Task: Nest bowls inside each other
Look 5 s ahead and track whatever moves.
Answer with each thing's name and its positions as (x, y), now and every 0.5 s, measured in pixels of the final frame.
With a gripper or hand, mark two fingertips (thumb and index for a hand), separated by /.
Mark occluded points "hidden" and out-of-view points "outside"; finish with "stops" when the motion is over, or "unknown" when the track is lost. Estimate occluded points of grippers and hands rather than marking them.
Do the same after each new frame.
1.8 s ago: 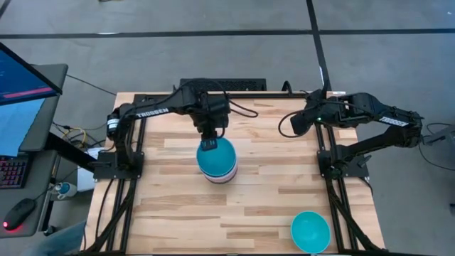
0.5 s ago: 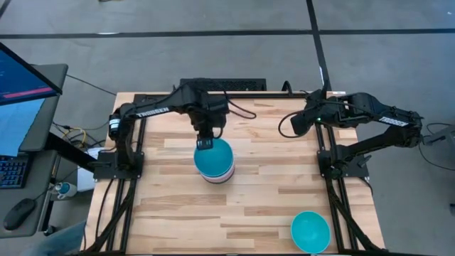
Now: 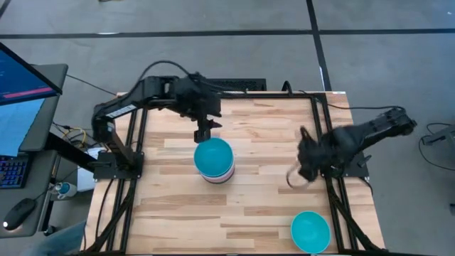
turquoise bowl: (311, 232) (311, 232) (311, 232) (305, 228) (300, 225) (292, 216) (273, 184) (240, 159) (219, 151) stops
robot's left gripper: (221, 117)/(221, 126) (228, 109)/(228, 118) (231, 110)/(232, 119) (230, 111)/(231, 120) (229, 112)/(230, 121) (224, 112)/(225, 121) (206, 102)/(207, 112) (188, 105)/(189, 113) (168, 114)/(170, 121) (166, 123)/(168, 129) (166, 120)/(168, 126)
robot's right gripper: (306, 163)/(310, 158) (313, 217)/(318, 210) (313, 221)/(319, 213) (310, 219)/(317, 211) (309, 214)/(309, 214) (306, 205)/(306, 205) (285, 174)/(285, 174) (254, 142)/(254, 141) (230, 142)/(231, 142) (225, 145)/(225, 145) (232, 146)/(233, 145)

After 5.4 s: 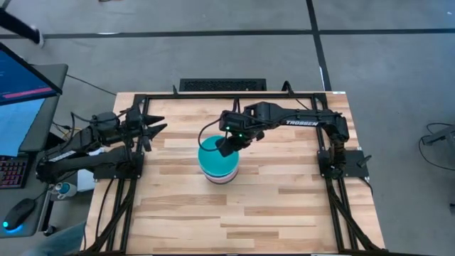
human hand: outside outside outside outside outside outside outside outside outside (4, 226)/(14, 223) (19, 203)/(29, 208)
robot's left gripper: (166, 118)/(168, 124) (166, 117)/(168, 124) (161, 112)/(161, 119) (113, 114)/(108, 124) (123, 120)/(121, 130) (141, 114)/(141, 122) (176, 130)/(177, 136) stops
robot's right gripper: (232, 149)/(233, 149) (230, 151)/(238, 147) (248, 113)/(255, 108) (282, 114)/(282, 97) (296, 136)/(295, 119) (294, 148)/(294, 134) (274, 158)/(275, 146) (275, 167)/(273, 157) (273, 164)/(271, 155) (270, 159)/(271, 147) (306, 128)/(305, 119)

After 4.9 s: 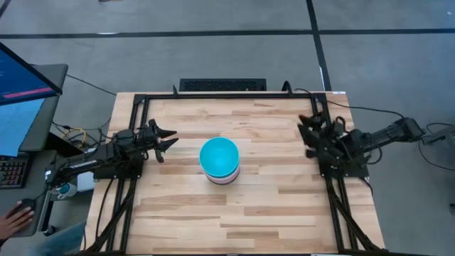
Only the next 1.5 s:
robot's right gripper: (298, 123)/(300, 114) (293, 141)/(292, 131) (283, 138)/(286, 129) (283, 137)/(286, 128)

